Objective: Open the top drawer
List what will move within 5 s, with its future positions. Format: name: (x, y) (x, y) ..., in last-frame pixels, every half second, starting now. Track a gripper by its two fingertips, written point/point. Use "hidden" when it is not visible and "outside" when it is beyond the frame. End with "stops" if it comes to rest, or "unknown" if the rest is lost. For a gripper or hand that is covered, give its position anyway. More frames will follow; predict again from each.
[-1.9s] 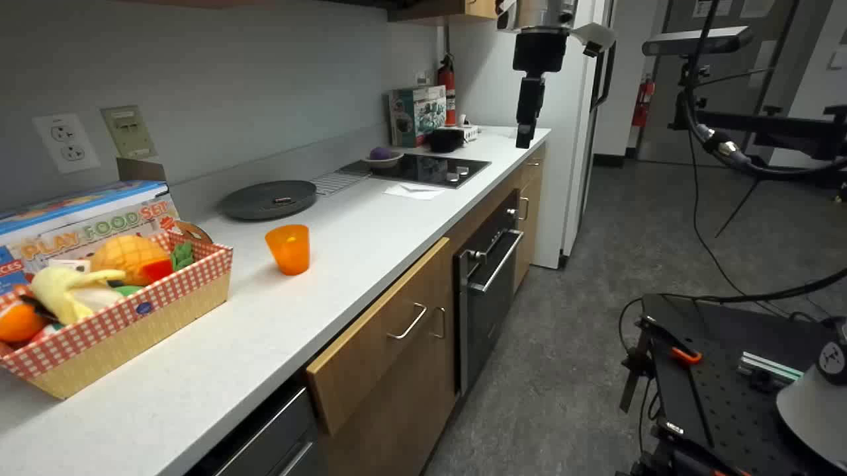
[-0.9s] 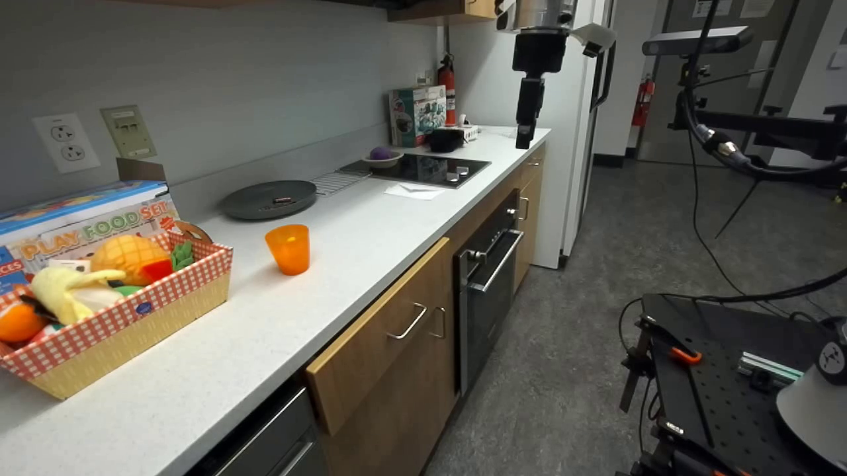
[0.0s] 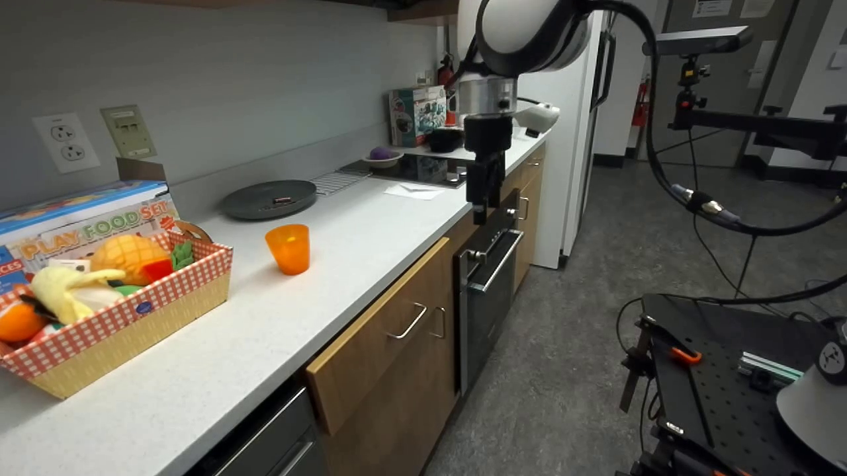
gripper: (494, 206)/(481, 222) (470, 249)/(447, 267) (458, 265)/(431, 281) (457, 264)/(430, 280) (468, 278)/(440, 295) (461, 298)/(427, 308) (450, 317)/(411, 320) (451, 315)/(413, 313) (461, 314)/(426, 311) (455, 309)/(421, 304) (450, 309)/(416, 304)

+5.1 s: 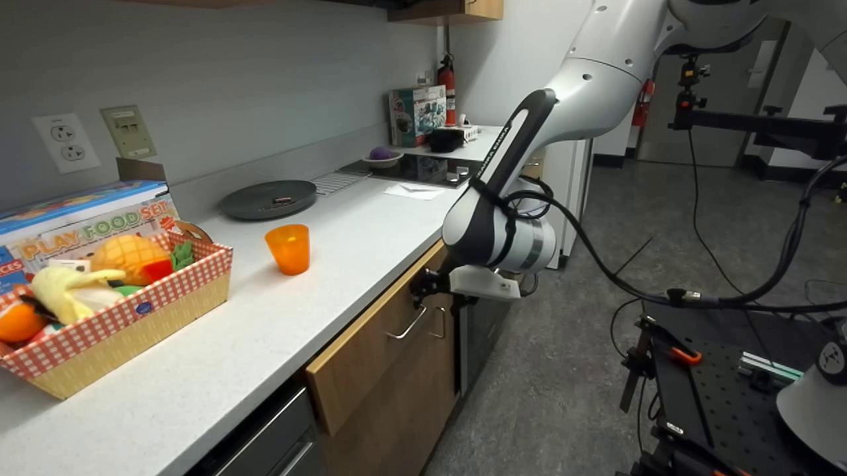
wooden drawer with metal handle: (384, 331) (383, 331) (384, 331) (389, 334) (400, 343) (405, 348) (405, 348) (405, 348) (405, 348) (405, 348) (412, 351)
blue plastic cup: hidden hidden hidden hidden (328, 342) (339, 345) (339, 345) (339, 345) (339, 345) (339, 345) (348, 348)
stack of white plates: hidden hidden hidden hidden (401, 298) (412, 301) (412, 301) (412, 301) (412, 301) (412, 301) (420, 305)
gripper: (450, 311)/(416, 306) (448, 317)/(414, 311) (451, 321)/(416, 316) (462, 323)/(426, 319) (488, 328)/(453, 331) (495, 318)/(465, 331) (484, 280)/(455, 295) (470, 236)/(444, 251) (456, 244)/(431, 260) (444, 280)/(416, 297) (449, 301)/(421, 318)

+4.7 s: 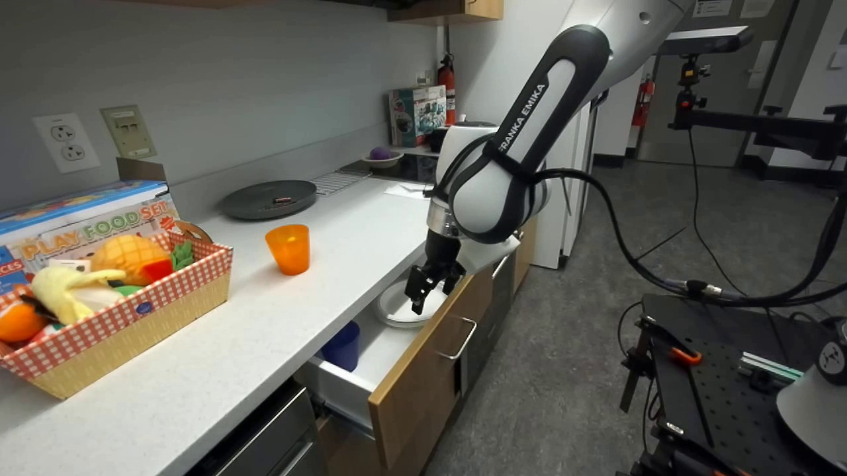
wooden drawer with metal handle: (405, 348) (417, 354) (438, 361) (458, 368) stops
blue plastic cup: (339, 345) (356, 351) (400, 369) (442, 386) stops
stack of white plates: (412, 301) (428, 308) (465, 319) (502, 331) stops
gripper: (445, 293)/(418, 310) (459, 310)/(431, 330) (511, 325)/(484, 349) (553, 329)/(529, 359) (557, 305)/(534, 338) (525, 262)/(498, 290) (509, 245)/(477, 263) (516, 245)/(483, 262) stops

